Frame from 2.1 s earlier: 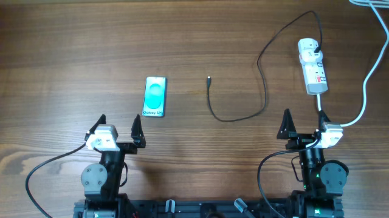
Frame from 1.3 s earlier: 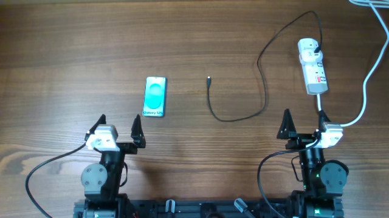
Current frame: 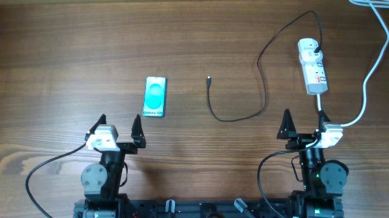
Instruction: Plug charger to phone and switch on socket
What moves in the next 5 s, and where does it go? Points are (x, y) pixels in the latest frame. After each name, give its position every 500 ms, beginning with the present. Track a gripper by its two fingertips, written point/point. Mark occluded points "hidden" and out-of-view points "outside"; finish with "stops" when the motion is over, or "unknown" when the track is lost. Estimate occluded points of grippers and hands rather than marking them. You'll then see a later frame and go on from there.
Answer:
robot's left gripper: (106, 115)/(138, 115) (104, 112)/(137, 111) (120, 81)/(153, 83) (130, 87)/(160, 88) (135, 93)/(163, 94) (139, 94)/(165, 95) (140, 94)/(166, 96) (142, 97)/(167, 98) (143, 96)/(169, 98) (146, 94)/(167, 95) (148, 94)/(164, 95)

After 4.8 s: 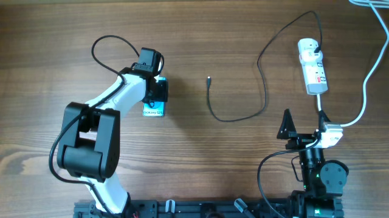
blue-screen smartphone: (154, 97) (154, 97) (153, 98) (154, 99) (165, 103) (173, 105) (171, 104) (170, 102) (175, 97) (180, 93) (184, 93)
robot's left gripper: (148, 95)/(164, 95) (148, 94)/(164, 95) (146, 99)/(162, 100) (143, 100)/(160, 100) (160, 103)/(177, 98) (168, 110)/(183, 103) (175, 111)/(189, 102) (163, 104)/(175, 92) (156, 95)/(164, 79) (174, 93)/(183, 77) (179, 94)/(189, 79)
robot's right gripper: (287, 110)/(319, 111) (287, 110)/(319, 111) (287, 110)/(319, 111) (287, 110)/(319, 111) (287, 110)/(319, 111) (287, 110)/(319, 111) (272, 115)/(288, 114) (260, 115)/(276, 119) (200, 101)/(220, 98) (171, 93)/(190, 89) (178, 91)/(189, 90)

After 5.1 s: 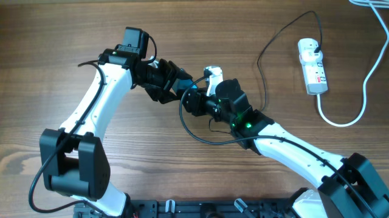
blue-screen smartphone: (184, 93) (183, 94) (183, 93) (183, 90) (182, 88) (181, 92) (181, 94) (181, 93) (181, 93) (180, 89) (179, 85)
robot's left gripper: (180, 95)/(190, 79) (179, 95)/(189, 80) (178, 95)/(188, 80) (178, 94)/(188, 79) (176, 80)/(190, 60) (121, 108)/(140, 90) (173, 96)/(178, 85) (183, 91)/(184, 84) (180, 89)/(180, 86) (181, 85)/(180, 79) (183, 82)/(183, 82)
robot's right gripper: (178, 92)/(188, 91) (182, 92)/(186, 92) (185, 93)/(186, 93) (185, 92)/(186, 92) (193, 90)/(194, 91) (185, 94)/(185, 95) (184, 98)/(184, 99) (184, 98)/(184, 99) (184, 96)/(184, 97) (184, 93)/(184, 94) (184, 90)/(185, 91)

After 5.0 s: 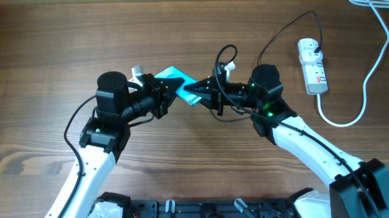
blue-screen smartphone: (179, 85) (162, 93) (163, 101) (159, 99) (155, 98) (152, 84) (155, 81) stops
black charging cable: (263, 75) (263, 75) (263, 75) (263, 76) (263, 76) (260, 82) (250, 85) stops
robot's left gripper: (183, 82)/(183, 82) (163, 89)/(164, 88) (164, 97)/(165, 97) (155, 95)/(155, 94) (155, 95)/(155, 94) (159, 80)/(159, 80) stops
robot's right gripper: (184, 90)/(185, 91) (188, 94)/(196, 104) (215, 74)/(234, 77) (199, 87)/(214, 87) (208, 88)/(208, 88) (200, 101)/(200, 101) (179, 121)/(179, 121) (184, 113)/(184, 113) stops

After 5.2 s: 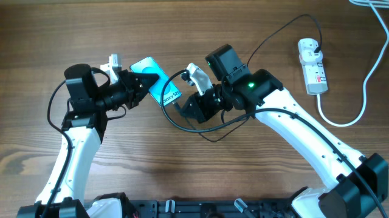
blue-screen smartphone: (156, 82) (156, 82) (156, 82) (156, 82) (156, 82) (156, 82) (156, 83) (144, 94) (133, 88) (137, 78) (142, 75)
black charging cable: (248, 83) (248, 84) (248, 84) (248, 84) (248, 84) (250, 83) (257, 80) (258, 80) (256, 84) (252, 88) (247, 86)
robot's left gripper: (158, 78)/(158, 78) (158, 79)/(158, 78) (158, 79)/(159, 78) (158, 79)/(158, 78) (158, 79)/(158, 78) (158, 79)/(159, 78) (158, 79)/(159, 78) (136, 92)/(137, 91) (134, 93)/(135, 93) (137, 71)/(138, 71) (147, 63)/(147, 63)
robot's right gripper: (182, 113)/(182, 112) (183, 114)/(184, 114) (182, 115)/(182, 115) (182, 114)/(182, 114) (182, 114)/(183, 114) (184, 115)/(184, 115) (191, 113)/(202, 107) (194, 106)/(203, 102) (197, 113)/(198, 113) (186, 131)/(186, 131) (172, 118)/(172, 118)

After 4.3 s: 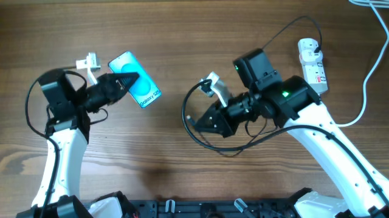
blue-screen smartphone: (135, 79) (140, 77) (145, 74) (146, 73) (146, 74) (146, 74) (146, 74) (147, 74) (148, 78) stops
black charging cable: (254, 89) (249, 87) (245, 84) (243, 84) stops
robot's left gripper: (137, 77)/(137, 77) (138, 64)/(138, 64) (149, 69)/(149, 69) (150, 70)/(150, 70) stops
robot's right gripper: (196, 127)/(196, 127) (176, 121)/(176, 121) (170, 115)/(170, 115) (173, 112)/(173, 112) (171, 113)/(171, 113) (169, 114)/(169, 114) (168, 114)/(169, 114) (168, 114)/(168, 114) (167, 114)/(168, 113) (167, 119)/(168, 118) (161, 123)/(161, 123)

